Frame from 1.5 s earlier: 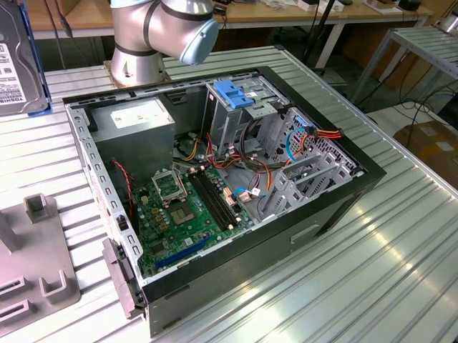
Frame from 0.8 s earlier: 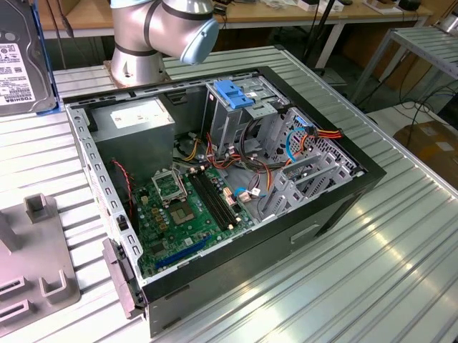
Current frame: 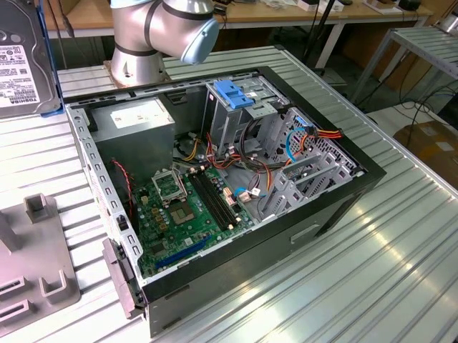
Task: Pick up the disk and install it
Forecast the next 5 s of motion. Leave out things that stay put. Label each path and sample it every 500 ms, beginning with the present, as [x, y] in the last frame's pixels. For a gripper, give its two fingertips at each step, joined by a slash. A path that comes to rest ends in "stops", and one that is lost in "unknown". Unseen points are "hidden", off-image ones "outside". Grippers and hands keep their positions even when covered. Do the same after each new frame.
hard disk in blue caddy: [8, 48] [15, 50] [23, 52] [30, 53] [38, 55] [47, 56] [56, 57] [65, 58] [79, 58] [98, 57] [117, 56]
gripper: outside outside outside outside outside outside/[2, 43] [6, 30]/[10, 45] [19, 32]/[24, 47] [43, 31]/[48, 46] [78, 30]/[85, 43] [99, 28]/[106, 41]

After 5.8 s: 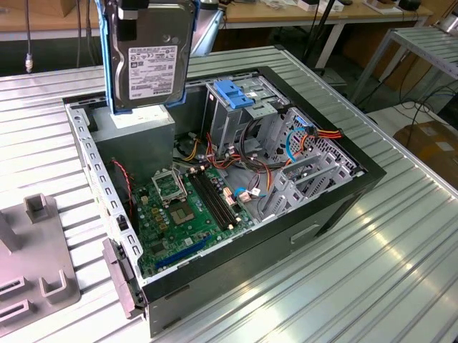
hard disk in blue caddy: [148, 55] [160, 54] [172, 53] [182, 52] [190, 53] [195, 53] [199, 52] [200, 52] stops
gripper: [121, 28]/[129, 40] [134, 27]/[143, 39] [145, 26]/[154, 39] [156, 26]/[165, 38] [167, 26]/[176, 38] [168, 26]/[178, 38] [171, 27]/[180, 38] [175, 27]/[184, 39] stops

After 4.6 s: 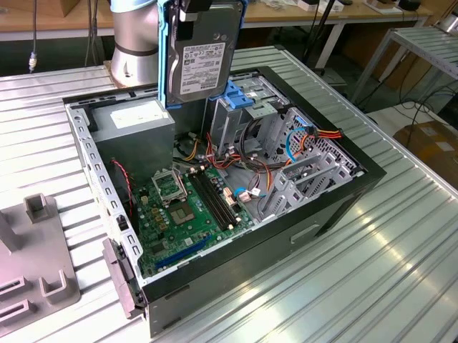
hard disk in blue caddy: [202, 52] [203, 54] [205, 56] [206, 58] [208, 60] [211, 62] [212, 63] [213, 64] [215, 65] [216, 67] [218, 69]
gripper: [176, 27]/[185, 39] [177, 29]/[187, 40] [179, 31]/[189, 42] [181, 33]/[191, 44] [183, 35]/[193, 47] [185, 37]/[195, 49] [187, 39]/[197, 51] [187, 40]/[197, 52] [187, 40]/[197, 52] [189, 42]/[200, 54] [192, 45]/[203, 57]

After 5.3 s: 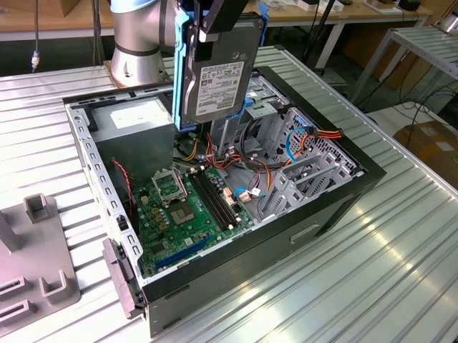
hard disk in blue caddy: [219, 71] [229, 75] [238, 74] [249, 73] [253, 75] [257, 78] [260, 83] [262, 84] [266, 88] [273, 93] [280, 97]
gripper: [194, 47]/[205, 60] [203, 51]/[215, 64] [215, 51]/[226, 63] [227, 49]/[238, 61] [231, 49]/[242, 61] [237, 54]/[248, 67] [240, 58]/[251, 71] [241, 59]/[252, 72] [245, 63]/[257, 76] [251, 68]/[263, 81] [260, 72]/[272, 86]

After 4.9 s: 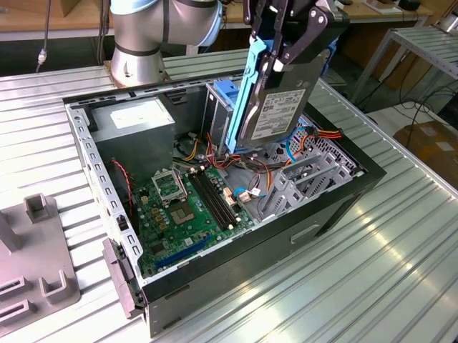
hard disk in blue caddy: [279, 97] [286, 97] [293, 96] [297, 96] [299, 97] [306, 101] [313, 104] [320, 107] [323, 108] [326, 111] [328, 116]
gripper: [258, 72]/[270, 86] [266, 72]/[279, 85] [274, 71]/[287, 84] [279, 71]/[292, 84] [280, 71]/[293, 84] [293, 80]/[306, 93] [304, 82]/[318, 95] [309, 84]/[323, 97] [314, 85]/[328, 98] [319, 87]/[333, 100] [321, 93]/[334, 106]

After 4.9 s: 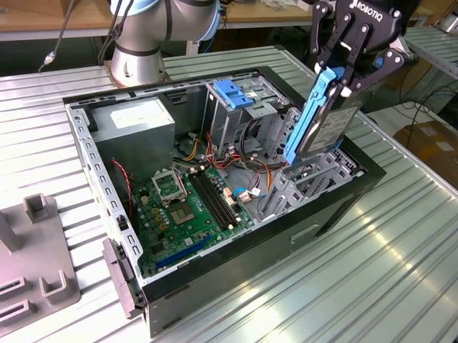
hard disk in blue caddy: [328, 114] [327, 121] [327, 125] [327, 127] [326, 129] [325, 132] [324, 136] [323, 139] [322, 142] [321, 145] [320, 147]
gripper: [321, 91]/[334, 104] [322, 100]/[335, 113] [322, 104]/[335, 117] [323, 105]/[337, 118] [321, 107]/[334, 120] [320, 110]/[333, 123] [320, 112]/[333, 125] [319, 115]/[332, 128] [316, 120]/[329, 133] [314, 124]/[326, 136] [314, 124]/[326, 136]

